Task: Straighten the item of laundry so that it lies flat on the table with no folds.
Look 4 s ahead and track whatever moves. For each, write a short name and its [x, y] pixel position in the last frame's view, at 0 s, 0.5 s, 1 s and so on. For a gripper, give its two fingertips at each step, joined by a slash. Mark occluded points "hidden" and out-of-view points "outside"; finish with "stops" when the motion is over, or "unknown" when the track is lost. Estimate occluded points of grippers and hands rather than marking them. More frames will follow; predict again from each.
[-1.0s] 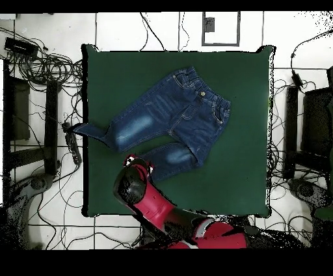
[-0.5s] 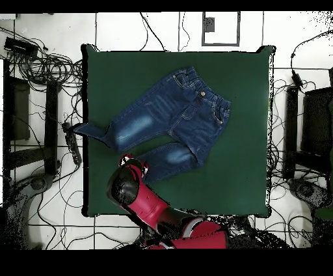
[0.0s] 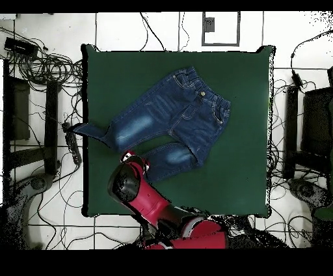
gripper: [135, 150]/[143, 155] [138, 151]/[146, 156] [141, 151]/[149, 156] [143, 149]/[152, 154] [145, 149]/[154, 154] [150, 154]/[159, 159] [149, 160]/[158, 163] [143, 161]/[153, 164] [141, 159]/[150, 162]

